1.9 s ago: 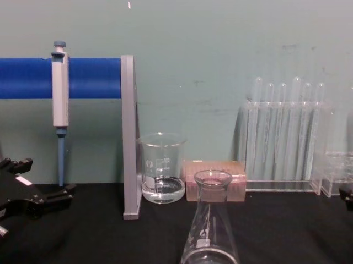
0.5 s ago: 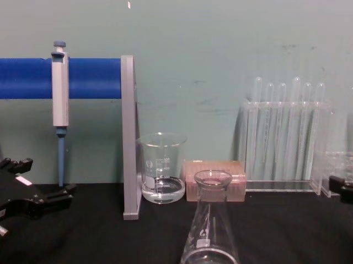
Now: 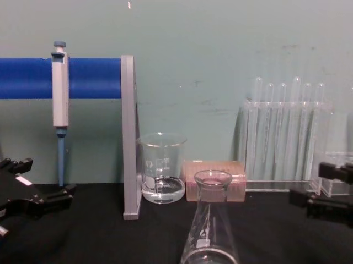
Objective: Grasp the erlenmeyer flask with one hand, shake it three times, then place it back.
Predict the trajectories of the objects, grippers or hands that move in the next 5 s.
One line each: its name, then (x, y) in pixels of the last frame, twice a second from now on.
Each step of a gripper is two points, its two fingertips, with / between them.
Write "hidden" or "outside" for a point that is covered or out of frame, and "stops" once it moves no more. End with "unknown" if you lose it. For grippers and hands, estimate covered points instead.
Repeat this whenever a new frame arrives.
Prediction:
robot's right gripper: (292, 193)/(321, 168) (257, 205)/(280, 178) (227, 208)/(249, 181) (209, 207)/(230, 181) (199, 211)/(220, 185) (193, 212)/(214, 186) (194, 213)/(215, 187) (195, 213)/(215, 187) (194, 212)/(215, 187) (197, 207)/(211, 190) (199, 204)/(209, 192)

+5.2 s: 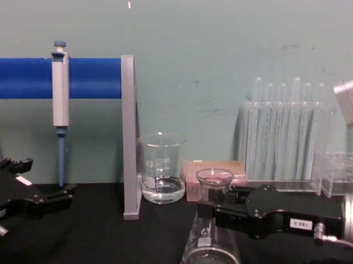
glass erlenmeyer flask: (212, 232) (209, 229) (215, 188) (236, 151) (244, 156) (192, 171) (141, 182) (179, 164) (278, 148) (317, 137) (248, 144)
robot's right gripper: (199, 204)/(209, 192) (198, 202)/(207, 190) (202, 141)/(214, 132) (233, 115)/(249, 109) (245, 120)/(261, 114) (179, 133)/(194, 123) (121, 144)/(135, 131) (171, 120)/(187, 111) (289, 105)/(307, 100) (314, 104)/(332, 99) (235, 107)/(251, 100)

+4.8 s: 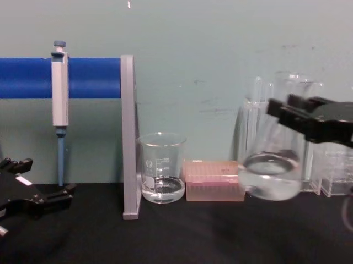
glass erlenmeyer flask: (277, 139) (205, 152) (194, 152) (224, 143) (223, 146) (222, 148) (219, 155) (210, 174) (200, 193) (193, 210) (192, 219)
robot's right gripper: (276, 104)/(293, 98) (185, 114)/(200, 105) (162, 119)/(177, 109) (218, 106)/(234, 99) (303, 99)/(322, 95) (276, 103)/(294, 98) (204, 116)/(220, 109) (187, 127)/(202, 119) (183, 146)/(197, 137) (181, 176)/(194, 165) (179, 188)/(191, 177)

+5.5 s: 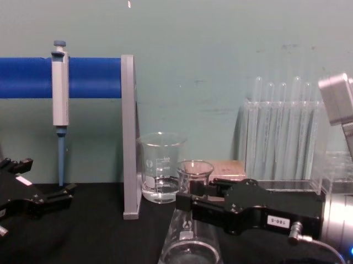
robot's right gripper: (178, 195)/(190, 183) (176, 201)/(188, 188) (177, 203)/(189, 191) (177, 203)/(189, 191) (177, 203)/(189, 190) (171, 210)/(195, 185) (171, 211)/(196, 185) (181, 221)/(205, 194) (213, 224)/(237, 197) (256, 157)/(287, 139) (267, 176)/(304, 161)

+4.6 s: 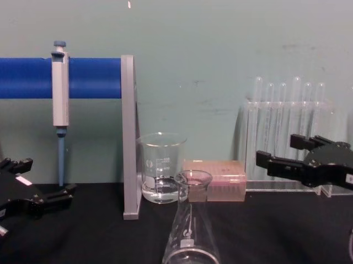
robot's right gripper: (259, 156)/(291, 138) (268, 184)/(305, 169) (269, 198)/(304, 184) stops

